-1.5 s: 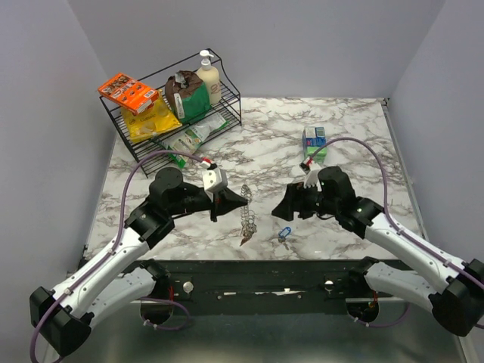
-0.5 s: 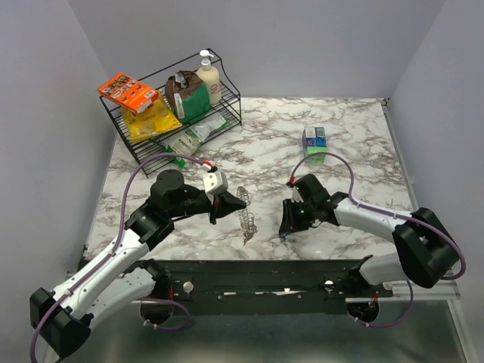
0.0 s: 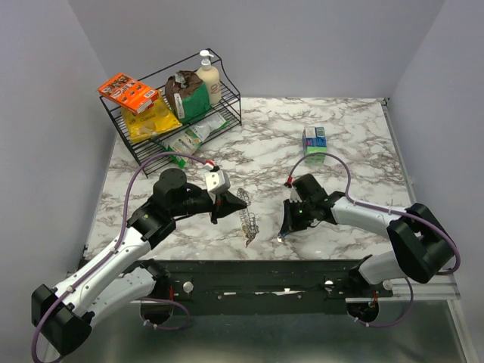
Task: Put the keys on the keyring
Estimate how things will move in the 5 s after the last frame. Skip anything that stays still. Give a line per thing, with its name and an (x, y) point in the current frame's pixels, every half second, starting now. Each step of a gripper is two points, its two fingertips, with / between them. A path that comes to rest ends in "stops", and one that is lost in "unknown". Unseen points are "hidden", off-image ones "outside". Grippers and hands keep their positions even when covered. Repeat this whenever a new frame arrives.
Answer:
key with blue tag: (283, 235) (280, 226) (277, 216) (275, 210) (270, 208) (263, 208) (256, 212) (254, 212) stops
robot's right gripper: (281, 232)/(281, 232) (279, 225)/(279, 225) (276, 207)/(276, 207) (278, 204)/(278, 204) (273, 201)/(273, 201) (264, 201)/(264, 201) (255, 207)/(255, 207) (253, 204)/(253, 204) stops

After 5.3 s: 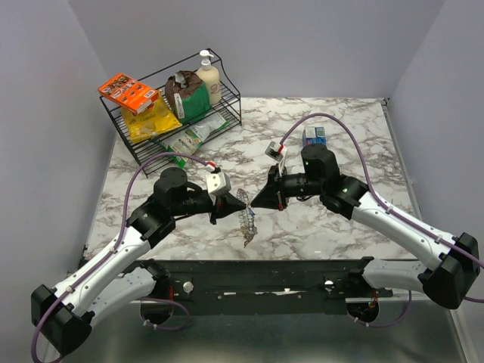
large metal keyring with small rings: (246, 216) (246, 216) (247, 217) (250, 218) (252, 219) (254, 219) (255, 219) (255, 220) (258, 220) stops
key with blue tag: (252, 213) (252, 214) (251, 213) (254, 215) (256, 216) (257, 217) (257, 216) (259, 217) (262, 218) (265, 219) (266, 221)
robot's left gripper: (247, 206)/(247, 206) (247, 206)/(247, 206) (248, 207)/(248, 207) (252, 208)/(252, 208) (254, 209)/(254, 209) (255, 208)/(255, 208) (255, 208)/(255, 208) (254, 205)/(254, 206) (253, 189)/(254, 202) (256, 195)/(255, 205) (258, 200)/(257, 207)
robot's right gripper: (252, 202)/(252, 202) (252, 205)/(253, 202) (259, 210)/(264, 192) (260, 212)/(262, 196) (258, 211)/(258, 200) (256, 209)/(255, 204) (255, 206)/(255, 206) (256, 205)/(256, 205) (259, 207)/(259, 207) (263, 210)/(263, 210) (263, 210)/(263, 210)

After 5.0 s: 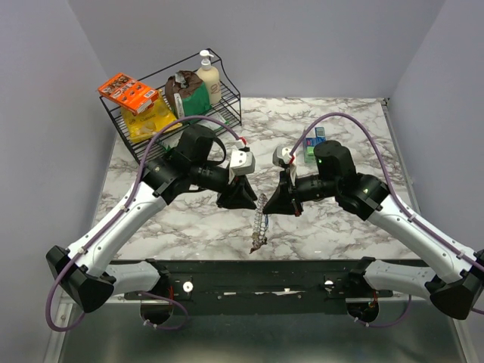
key with blue tag: (266, 221) (265, 219) (266, 218) (267, 217) (267, 215) (265, 212) (264, 209) stops
robot's left gripper: (258, 200)/(257, 207) (262, 206)/(262, 210) (263, 209)/(263, 209) (265, 210)/(265, 210) (265, 209)/(265, 209) (264, 205)/(264, 205) (260, 203)/(260, 203) (257, 199)/(257, 199) (260, 198)/(260, 198) stops
robot's right gripper: (263, 210)/(263, 210) (263, 210)/(263, 210) (263, 210)/(263, 210) (264, 208)/(265, 202) (268, 205)/(274, 182) (271, 202)/(278, 178) (276, 194)/(279, 175) (278, 195)/(276, 174) (273, 195)/(269, 180) (273, 198)/(269, 186) (271, 198)/(269, 193)

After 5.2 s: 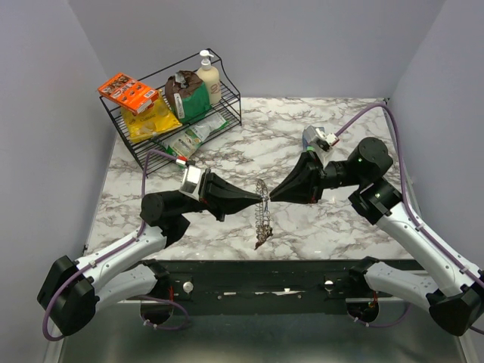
key with blue tag: (266, 206) (266, 205) (266, 204) (268, 208) (268, 210) (268, 210) (268, 211) (263, 211) (264, 213) (265, 216) (266, 216)
robot's right gripper: (271, 196)/(270, 194) (271, 199)/(271, 199) (277, 208)/(272, 192) (271, 201)/(268, 191) (270, 197)/(270, 197) (271, 201)/(271, 201) (270, 202)/(270, 202) (265, 204)/(265, 204) (268, 207)/(267, 201) (276, 213)/(272, 190) (272, 212)/(267, 195)

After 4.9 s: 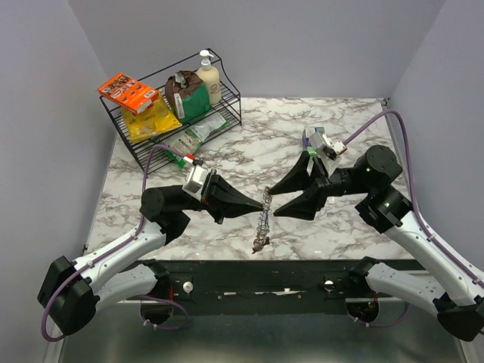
robot's left gripper: (263, 206)/(263, 206) (263, 206)/(263, 206) (263, 206)/(263, 206) (264, 197)/(264, 203) (262, 187)/(261, 209) (262, 198)/(263, 210) (265, 197)/(265, 205) (267, 205)/(267, 205) (266, 209)/(266, 209) (267, 208)/(267, 208) (269, 203)/(269, 203)
robot's right gripper: (274, 211)/(268, 192) (268, 210)/(265, 202) (265, 206)/(265, 205) (266, 201)/(266, 201) (266, 199)/(266, 199) (268, 204)/(268, 204) (266, 204)/(266, 204) (266, 204)/(266, 204) (267, 205)/(268, 196) (270, 202)/(272, 188) (272, 210)/(273, 193)

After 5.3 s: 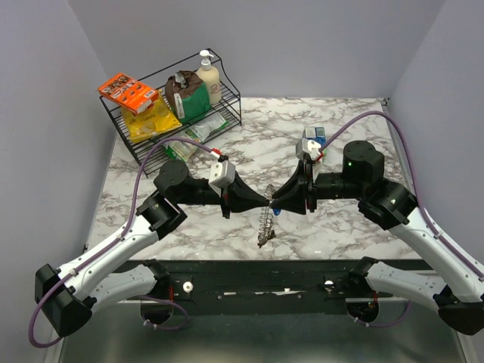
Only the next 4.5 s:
robot's left gripper: (269, 202)/(269, 202) (269, 201)/(269, 201) (269, 200)/(269, 200) (270, 200)/(270, 200) (272, 199)/(272, 199) (274, 195)/(274, 195) stops
robot's right gripper: (271, 205)/(271, 197) (272, 203)/(272, 200) (272, 205)/(272, 202) (271, 208)/(271, 206) (271, 211)/(271, 208) (269, 213)/(269, 209) (277, 218)/(278, 197) (282, 209)/(284, 190) (274, 199)/(275, 184) (272, 198)/(272, 193)

